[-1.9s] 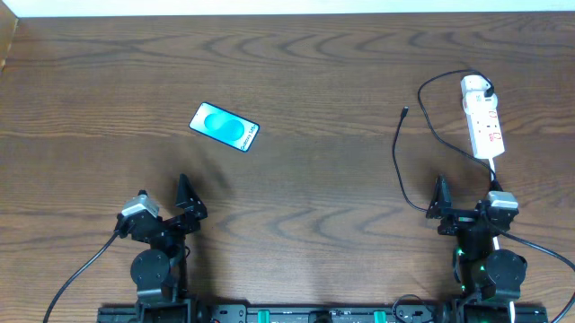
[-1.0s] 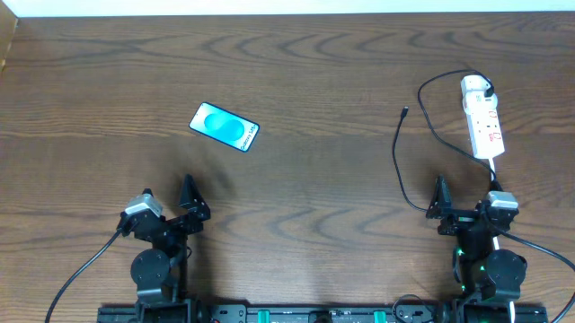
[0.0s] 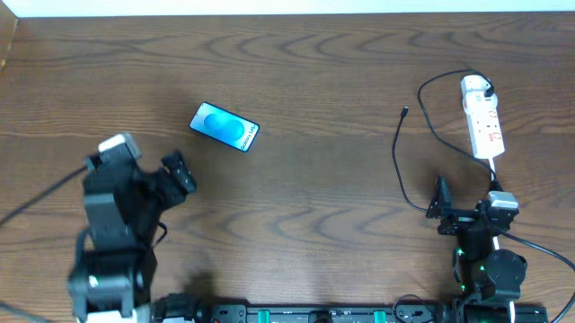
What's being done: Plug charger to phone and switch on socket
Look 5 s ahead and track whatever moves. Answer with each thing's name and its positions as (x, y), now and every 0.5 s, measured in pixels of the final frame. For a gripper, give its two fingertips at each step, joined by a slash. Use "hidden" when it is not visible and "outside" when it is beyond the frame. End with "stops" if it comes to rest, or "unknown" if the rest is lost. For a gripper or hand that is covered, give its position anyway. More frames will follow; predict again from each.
left gripper: (135, 170)/(177, 153) (145, 161)/(188, 134) (156, 151)/(198, 116) (168, 140)/(209, 96) (187, 134)/(221, 88) (200, 136)/(229, 91) (205, 137)/(232, 91) (207, 137)/(233, 93) (208, 137)/(234, 95) stops

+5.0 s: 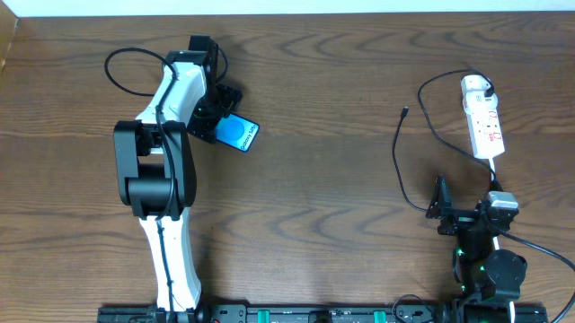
blue-screen smartphone: (225, 127) (225, 127) (225, 129) (226, 134) (229, 139) (238, 136) (253, 136) (264, 142) (274, 150) (285, 158) (291, 163)
left gripper: (211, 140)/(234, 100) (213, 139)/(233, 106) (214, 141)/(232, 110) (214, 144)/(234, 115) (214, 147)/(237, 119) (220, 146)/(247, 116) (236, 149)/(259, 115) (249, 154)/(269, 118) (260, 161)/(280, 126) (270, 168)/(292, 134) (276, 173)/(300, 140)

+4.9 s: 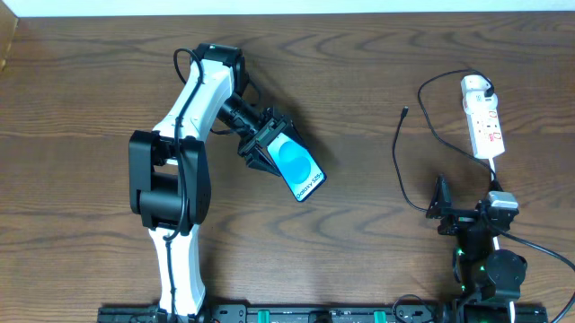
blue-screen smartphone: (293, 164) (283, 160) (273, 156) (272, 157) (273, 159) (273, 161) (273, 163) (273, 165) (293, 163) (324, 153) (324, 146)
left gripper: (279, 174)/(301, 140) (267, 166)/(296, 142) (255, 159)/(290, 145) (253, 158)/(290, 148) (254, 159)/(290, 150) (254, 162)/(290, 152) (255, 164)/(290, 153) (255, 166)/(290, 155) (277, 167)/(308, 149) (312, 166)/(338, 139) (313, 159)/(335, 127)

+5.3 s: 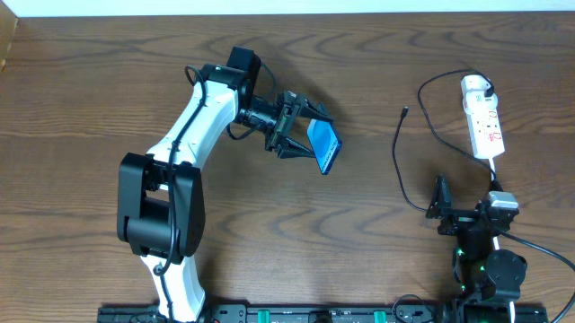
right gripper: (441, 176)/(495, 178) (441, 176)/(495, 178) (441, 176)/(495, 178) (453, 168)/(506, 171) (458, 154)/(510, 157) (429, 119)/(477, 118) (370, 118)/(404, 110) (338, 138)/(374, 128) (316, 154)/(350, 140) (314, 154)/(346, 140) (312, 153)/(342, 140)

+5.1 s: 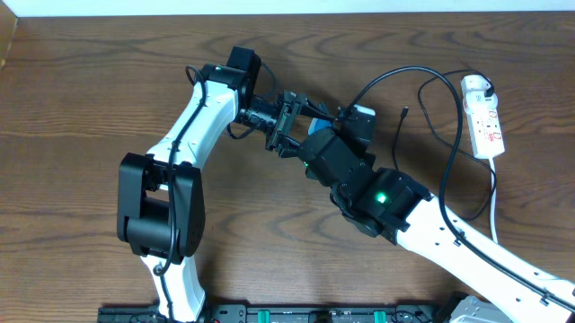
blue-screen smartphone: (325, 141) (325, 141) (326, 141) (331, 131) (328, 125) (326, 119) (321, 118) (309, 128) (296, 139) (290, 137) (289, 135)
left gripper: (315, 155)/(334, 119) (315, 155)/(334, 119) (315, 155)/(334, 118) (285, 138)/(301, 96) (258, 151)/(272, 114) (230, 163)/(242, 131) (239, 163)/(245, 132) (282, 152)/(281, 116) (287, 151)/(290, 118) (287, 146)/(292, 126) (287, 143)/(293, 130)
right gripper: (312, 153)/(341, 140) (314, 151)/(337, 141) (318, 149)/(334, 142) (324, 143)/(340, 135) (330, 136)/(342, 134) (336, 129)/(344, 133) (335, 126)/(342, 134) (321, 133)/(327, 141) (305, 144)/(311, 151) stops

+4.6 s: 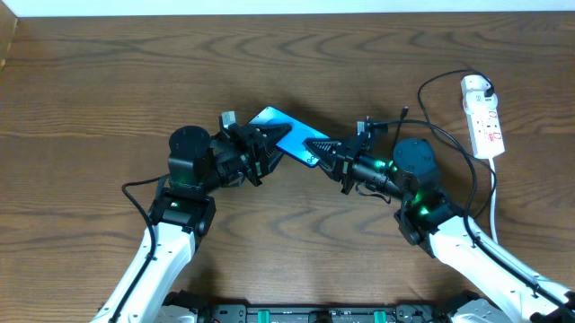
blue-screen smartphone: (289, 136) (288, 135) (288, 136) (280, 133) (276, 130) (284, 136) (293, 144) (296, 147) (297, 148) (299, 130) (302, 108)
black charger cable: (447, 145) (447, 145) (447, 145) (447, 145) (447, 145) (447, 145) (447, 145) (447, 145) (446, 146) (439, 153) (430, 164)
left gripper: (287, 144)/(292, 127) (287, 143)/(293, 131) (287, 144)/(294, 133) (276, 142)/(283, 132) (273, 138)/(277, 128) (280, 143)/(285, 134) (288, 149)/(294, 141) (291, 152)/(297, 144) (292, 152)/(298, 144) (293, 135)/(300, 127) (296, 113)/(303, 105)
right gripper: (304, 142)/(309, 150) (304, 141)/(309, 149) (305, 140)/(310, 150) (307, 141)/(312, 151) (355, 143)/(359, 159) (376, 126)/(389, 113) (380, 126)/(404, 118) (385, 130)/(406, 129) (390, 133)/(401, 133) (384, 145)/(391, 146) (376, 167)/(382, 170)

